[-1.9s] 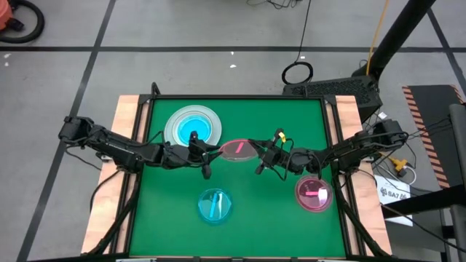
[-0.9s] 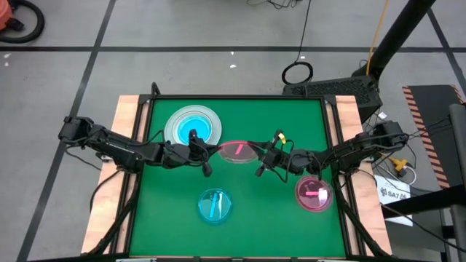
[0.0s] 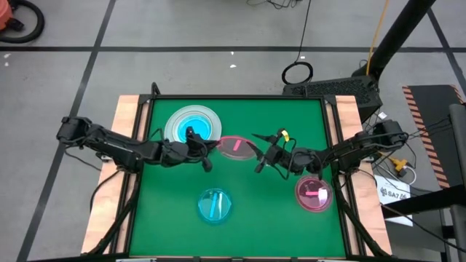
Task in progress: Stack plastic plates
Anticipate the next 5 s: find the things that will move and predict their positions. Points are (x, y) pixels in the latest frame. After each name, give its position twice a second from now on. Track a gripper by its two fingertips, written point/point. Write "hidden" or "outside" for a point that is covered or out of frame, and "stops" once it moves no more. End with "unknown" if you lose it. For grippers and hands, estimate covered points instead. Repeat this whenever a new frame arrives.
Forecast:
translucent pink plate: (237, 148) (211, 123) (194, 120) (186, 128) (186, 129) (189, 128) (192, 129) stops
robot's left gripper: (219, 142)/(219, 142) (194, 116)/(194, 116) (172, 106)/(172, 106) (173, 117)/(173, 117) (173, 117)/(173, 117) (175, 115)/(176, 116) (177, 113)/(179, 114) (200, 118)/(202, 121) (207, 135)/(208, 138) (204, 147)/(204, 150) (208, 164)/(208, 167)
robot's right gripper: (247, 141)/(252, 133) (254, 129)/(260, 122) (258, 117)/(264, 111) (258, 118)/(264, 112) (258, 118)/(264, 112) (258, 118)/(264, 112) (258, 118)/(264, 112) (258, 121)/(264, 115) (257, 124)/(263, 118) (247, 148)/(250, 142) (247, 175)/(250, 170)

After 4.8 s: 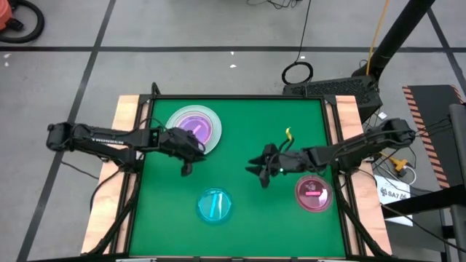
translucent pink plate: (314, 194) (314, 194) (314, 194) (314, 194) (312, 193) (306, 189) (287, 177) (261, 155) (225, 131) (200, 123) (193, 129)
robot's left gripper: (205, 157)/(205, 160) (207, 171)/(206, 174) (206, 173)/(206, 177) (207, 171)/(206, 174) (207, 170)/(206, 173) (207, 169)/(207, 173) (210, 165)/(210, 169) (194, 141)/(194, 146) (179, 136)/(179, 140) (172, 134)/(172, 138) (172, 135)/(172, 139)
robot's right gripper: (245, 168)/(248, 162) (262, 189)/(267, 185) (293, 201)/(301, 197) (292, 204)/(299, 200) (292, 201)/(295, 199) (293, 199)/(293, 199) (280, 190)/(280, 190) (263, 172)/(263, 172) (232, 148)/(232, 148) (210, 135)/(210, 135) (203, 142)/(203, 142)

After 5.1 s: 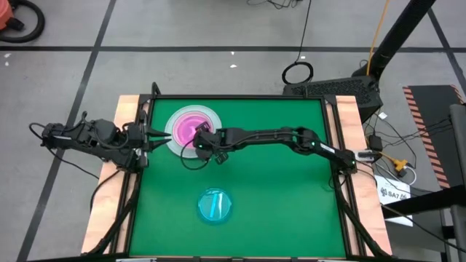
robot's left gripper: (172, 135)/(172, 140) (172, 136)/(172, 140) (172, 137)/(172, 141) (182, 140)/(183, 144) (193, 140)/(195, 144) (198, 136)/(199, 139) (196, 130)/(197, 133) (194, 127)/(195, 129) (196, 125)/(198, 127) (203, 150)/(203, 153) (208, 181)/(207, 185)
robot's right gripper: (204, 142)/(204, 142) (203, 141)/(202, 140) (207, 135)/(206, 131) (228, 140)/(228, 138) (233, 156)/(233, 156) (241, 157)/(241, 157) (249, 144)/(249, 144) (254, 142)/(254, 142) stops

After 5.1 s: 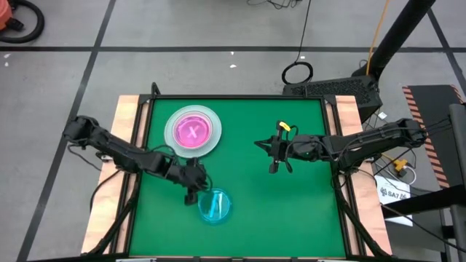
robot's left gripper: (208, 185)/(208, 188) (207, 187)/(207, 190) (207, 190)/(208, 198) (208, 183)/(210, 195) (210, 185)/(211, 196) (209, 188)/(210, 194) (209, 188)/(210, 192) (209, 188)/(210, 193) (209, 188)/(209, 193) (209, 190)/(209, 191) (207, 186)/(207, 186)

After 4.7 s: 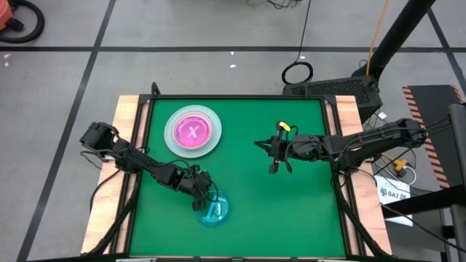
translucent blue plate: (212, 208) (209, 198) (202, 162) (192, 133) stops
robot's left gripper: (209, 190)/(209, 191) (207, 181)/(207, 182) (197, 150)/(197, 150) (186, 114)/(186, 114) (183, 111)/(183, 111) (184, 111)/(184, 112) (186, 113)/(188, 116) (198, 130)/(199, 133) (199, 141)/(199, 144) (187, 157)/(187, 161) (182, 153)/(182, 158)
robot's right gripper: (254, 142)/(254, 142) (254, 142)/(254, 142) (254, 142)/(254, 142) (254, 142)/(254, 142) (254, 142)/(254, 142) (255, 142)/(255, 142) (255, 143)/(255, 143) (256, 144)/(256, 144) (257, 146)/(257, 146) (269, 149)/(269, 149) (284, 146)/(284, 146)

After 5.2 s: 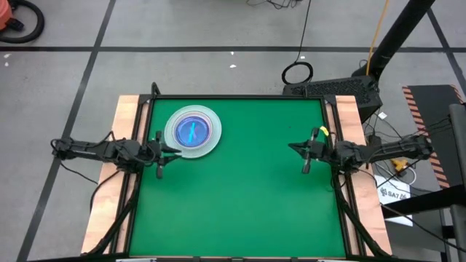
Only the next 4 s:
robot's left gripper: (182, 152)/(182, 156) (180, 144)/(180, 148) stops

